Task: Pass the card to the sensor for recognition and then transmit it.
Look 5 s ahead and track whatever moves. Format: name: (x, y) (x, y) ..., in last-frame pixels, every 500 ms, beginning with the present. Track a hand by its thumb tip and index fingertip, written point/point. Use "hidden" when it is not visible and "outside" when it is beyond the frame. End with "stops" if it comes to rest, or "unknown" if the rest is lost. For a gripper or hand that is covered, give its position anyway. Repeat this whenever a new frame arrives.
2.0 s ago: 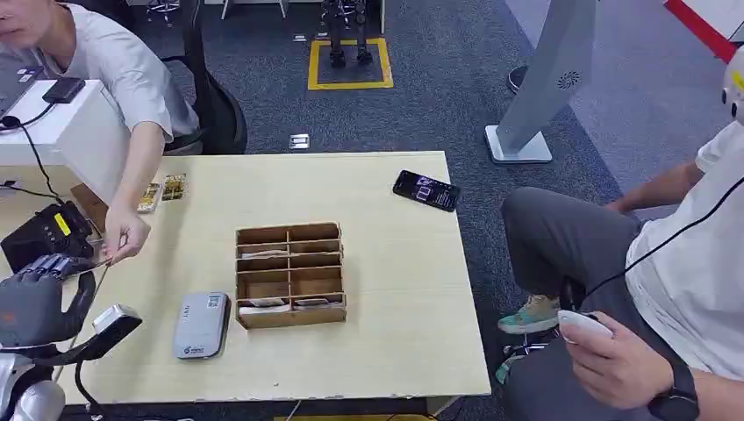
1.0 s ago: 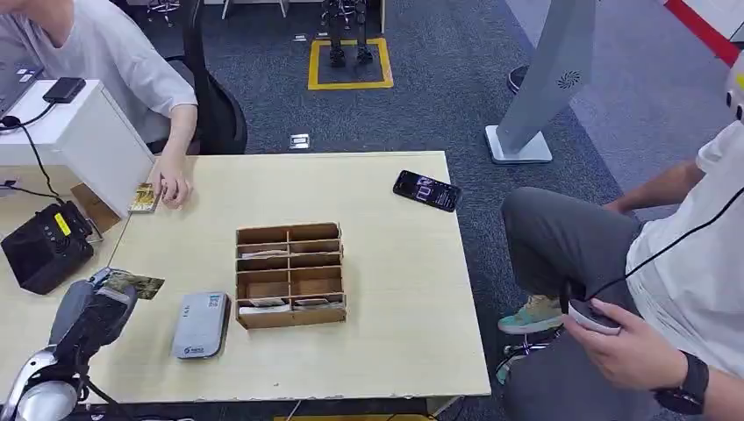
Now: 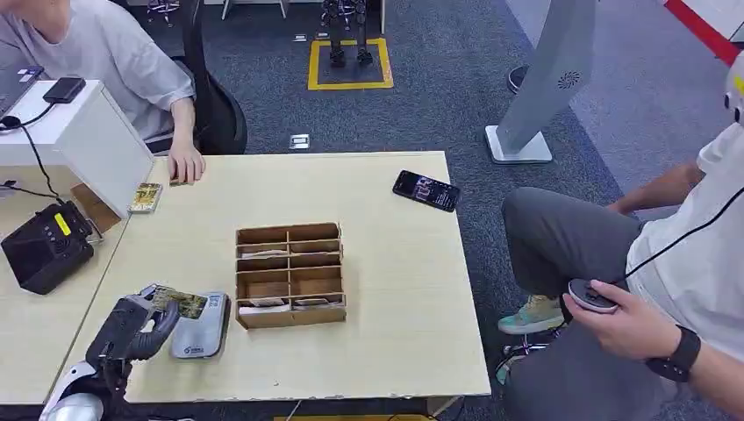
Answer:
gold-green picture card: (178, 302) (186, 305) (192, 309) (192, 311) (192, 310) (196, 298) (167, 264) (119, 216) (113, 196) (135, 190) (165, 187)
white handheld controller: (594, 298) (579, 307) (573, 313) (569, 319) (574, 321) (612, 303) (615, 288) (574, 274) (543, 253) (574, 245) (620, 241)
robot hand: (173, 304)/(158, 287) (183, 307)/(166, 291) (188, 313)/(172, 297) (189, 314)/(174, 297) (190, 311)/(175, 296) (191, 299)/(173, 286) (162, 266)/(137, 256) (113, 220)/(87, 210) (101, 198)/(94, 186) (95, 203)/(88, 172) (91, 215)/(79, 160)
human hand on the left: (172, 178)/(181, 181) (179, 181)/(189, 184) (178, 181)/(187, 186) (179, 180)/(188, 184) (179, 179)/(188, 183) (179, 179)/(188, 184) (179, 178)/(189, 184) (165, 175)/(176, 186) (128, 175)/(144, 195) (138, 178)/(151, 193) (159, 181)/(169, 190)
human hand on the right: (592, 283)/(565, 295) (577, 294)/(552, 307) (570, 299)/(548, 315) (564, 305)/(545, 322) (570, 307)/(549, 323) (617, 289)/(582, 298) (626, 274)/(583, 281) (585, 260)/(544, 269) (557, 240)/(515, 246) (585, 233)/(547, 237) (627, 228)/(594, 231)

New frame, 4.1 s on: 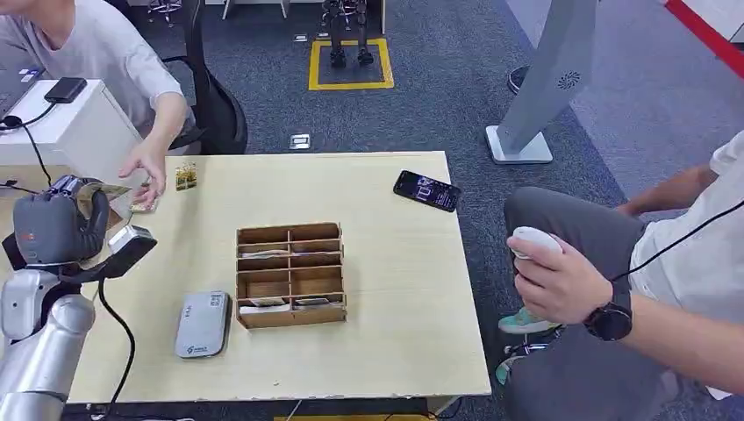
gold-green picture card: (112, 192) (141, 189) (171, 186) (181, 185) (177, 186) (174, 187) (173, 185) (172, 183) (173, 180) (151, 183) (148, 187)
gold patterned card: (186, 177) (185, 179) (183, 181) (181, 182) (177, 184) (174, 186) (173, 185) (172, 183) (173, 180) (151, 183) (148, 187)
white handheld controller: (537, 249) (583, 245) (629, 240) (637, 238) (619, 238) (601, 238) (595, 236) (593, 233) (581, 245) stops
robot hand: (99, 193)/(95, 181) (94, 205)/(86, 170) (90, 217)/(77, 158) (124, 234)/(113, 167) (183, 255)/(179, 189) (242, 275)/(245, 212) (256, 279)/(260, 215) (259, 278)/(262, 213) (263, 279)/(266, 216) (260, 286)/(265, 223) (256, 275)/(262, 241)
human hand on the left: (121, 174)/(137, 197) (142, 178)/(155, 193) (164, 182)/(172, 189) (171, 182)/(179, 186) (169, 179)/(178, 184) (167, 176)/(178, 182) (165, 176)/(176, 182) (163, 176)/(173, 183) (164, 172)/(171, 174) (153, 174)/(163, 180) (147, 178)/(154, 183)
human hand on the right: (551, 236)/(509, 242) (593, 232)/(556, 236) (635, 227)/(603, 229) (643, 227)/(612, 228) (627, 230)/(595, 231) (611, 233)/(579, 233) (606, 232)/(573, 231) (604, 229)/(570, 227) (593, 241)/(559, 240) (591, 245)/(558, 247) (591, 246)/(557, 247)

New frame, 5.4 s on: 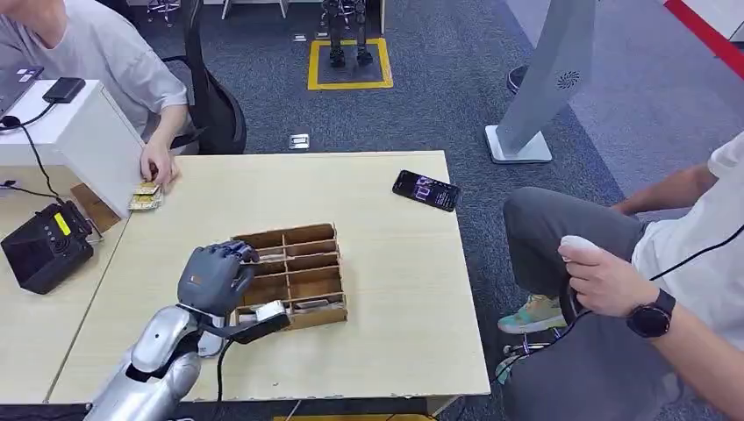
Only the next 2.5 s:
gold picture card: (262, 258) (247, 257) (165, 138) (131, 117) (136, 140) (147, 165)
white handheld controller: (580, 251) (699, 178) (684, 178) (551, 230) (525, 259) (531, 280)
robot hand: (251, 269)/(255, 252) (244, 261)/(245, 246) (157, 133)/(152, 116) (124, 118)/(123, 104) (133, 143)/(133, 128) (148, 169)/(148, 151)
human hand on the left: (148, 179)/(156, 185) (144, 186)/(152, 194) (145, 183)/(151, 192) (137, 127)/(145, 150) (143, 135)/(150, 156) (154, 163)/(158, 178)
human hand on the right: (593, 247)/(559, 250) (712, 167)/(676, 178) (701, 170)/(654, 174) (571, 221)/(525, 229) (544, 248)/(499, 258) (548, 268)/(505, 278)

